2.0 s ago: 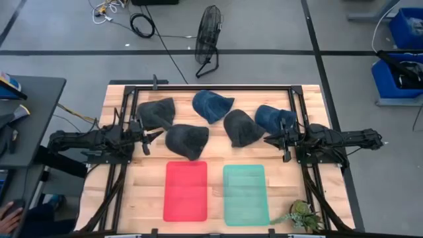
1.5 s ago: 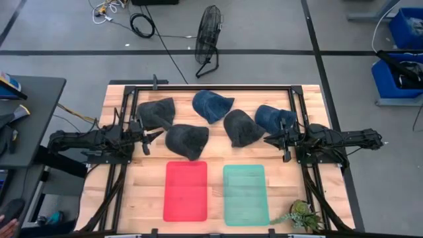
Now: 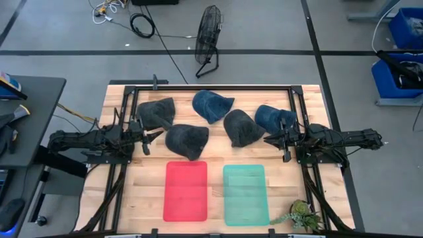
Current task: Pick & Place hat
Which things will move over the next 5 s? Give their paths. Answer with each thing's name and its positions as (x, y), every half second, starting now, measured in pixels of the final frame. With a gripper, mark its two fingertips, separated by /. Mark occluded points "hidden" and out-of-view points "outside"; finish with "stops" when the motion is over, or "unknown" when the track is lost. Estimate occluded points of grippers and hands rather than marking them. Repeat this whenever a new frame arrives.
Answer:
robot's left gripper: (162, 126)/(163, 131) (162, 126)/(163, 131) (162, 126)/(163, 131) (162, 126)/(163, 131) (161, 124)/(163, 130) (161, 124)/(163, 129) (161, 124)/(163, 129) (161, 123)/(162, 128) (161, 123)/(162, 128) (160, 122)/(161, 128) (157, 117)/(159, 125)

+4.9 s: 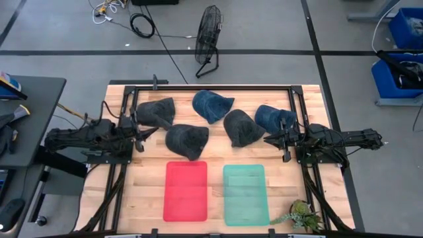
dark gray cap: (243, 128) (243, 128) (243, 128) (243, 128) (243, 128) (243, 128) (243, 128) (243, 128) (242, 128) (242, 135) (246, 153)
robot's left gripper: (157, 119)/(159, 127) (162, 115)/(165, 123) (163, 112)/(166, 119) (163, 109)/(167, 117) (160, 104)/(165, 111) (160, 105)/(165, 110) (162, 101)/(167, 107) (168, 102)/(173, 108) (168, 106)/(173, 112) stops
robot's right gripper: (264, 141)/(264, 139) (265, 139)/(265, 137) (264, 140)/(264, 138) (264, 138)/(264, 136) (261, 141)/(261, 139) (261, 131)/(261, 128) (262, 119)/(265, 113) (249, 125)/(251, 119) (247, 126)/(249, 120) (245, 121)/(246, 119) (250, 118)/(250, 118)

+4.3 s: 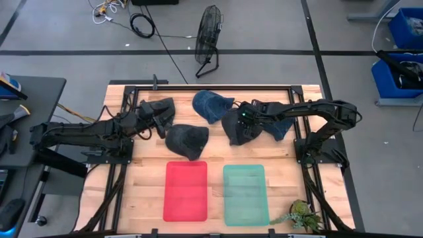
dark gray cap: (241, 127) (244, 146) (247, 165) (251, 184) (249, 189) (247, 185) (245, 179) stops
teal tray: (246, 195) (246, 195) (246, 195) (246, 195) (246, 195) (246, 191) (245, 184) stops
robot's right gripper: (245, 123)/(246, 118) (249, 120)/(249, 119) (252, 133)/(252, 133) (258, 175)/(258, 175) (258, 182)/(258, 182) (254, 180)/(254, 180) (251, 174)/(253, 172) (250, 179)/(252, 176) (234, 144)/(235, 139) (232, 133)/(233, 128) (214, 131)/(214, 123)

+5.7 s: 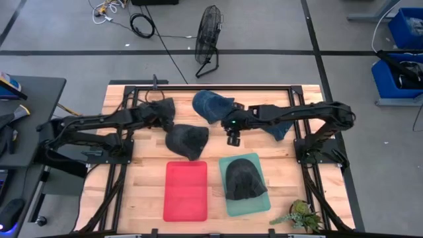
dark gray cap: (187, 141) (187, 141) (187, 141) (189, 141) (203, 135) (208, 136) (211, 138) (212, 139) (222, 142) (243, 156) (246, 166)
robot's left gripper: (166, 117)/(172, 120) (185, 131)/(188, 135) (183, 132)/(186, 135) (186, 133)/(186, 134) (202, 128)/(202, 128) (209, 127)/(209, 128) (211, 131)/(211, 132) (210, 131)/(210, 132) (207, 121)/(209, 128) (199, 116)/(202, 123) (198, 113)/(201, 120)
robot's right gripper: (225, 130)/(226, 122) (240, 128)/(242, 120) (239, 128)/(241, 120) (235, 127)/(237, 119) (214, 134)/(214, 126) (209, 136)/(209, 128) (212, 133)/(212, 125) (214, 133)/(214, 130) (226, 131)/(226, 131) (251, 140)/(251, 140) (253, 170)/(253, 170)

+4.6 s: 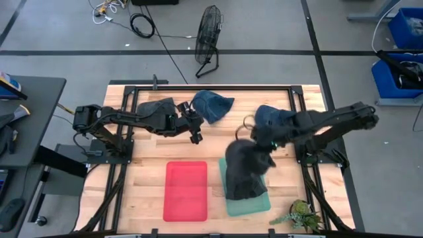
dark gray cap: (248, 159) (245, 168) (243, 177) (240, 185) stops
robot's left gripper: (199, 115)/(201, 122) (198, 113)/(201, 119) (197, 111)/(200, 118) (197, 111)/(200, 118) (193, 112)/(195, 119) (180, 111)/(183, 118) (162, 111)/(166, 118) (161, 118)/(165, 123) (160, 116)/(165, 119) (151, 113)/(157, 114) (153, 113)/(154, 113)
robot's right gripper: (254, 149)/(254, 149) (250, 172)/(250, 172) (244, 177)/(245, 176) (243, 176)/(244, 174) (241, 181)/(240, 174) (239, 164)/(237, 156) (241, 137)/(241, 130) (235, 130)/(236, 123) (231, 128)/(231, 121) stops

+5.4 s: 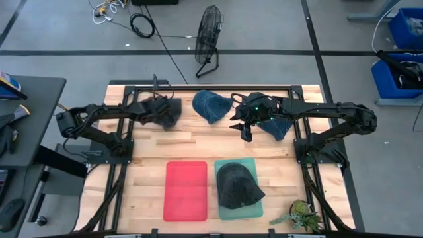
dark gray cap: (163, 113) (182, 119) (200, 125) (202, 126) (204, 128) (221, 124) (235, 171) (238, 184) (237, 186) stops
blue denim cap: (212, 106) (216, 106) (221, 107) stops
robot's left gripper: (163, 112)/(164, 112) (191, 114)/(191, 114) (197, 120)/(198, 120) (201, 122)/(201, 122) (197, 115)/(198, 118) (193, 107)/(196, 112) stops
robot's right gripper: (230, 127)/(231, 120) (224, 126)/(224, 119) (210, 130)/(210, 119) (209, 125)/(211, 115) (214, 122)/(214, 122) (232, 119)/(233, 119) (246, 167)/(246, 167) (244, 178)/(244, 178) (242, 184)/(242, 184) (238, 181)/(240, 178) (240, 184)/(243, 180)

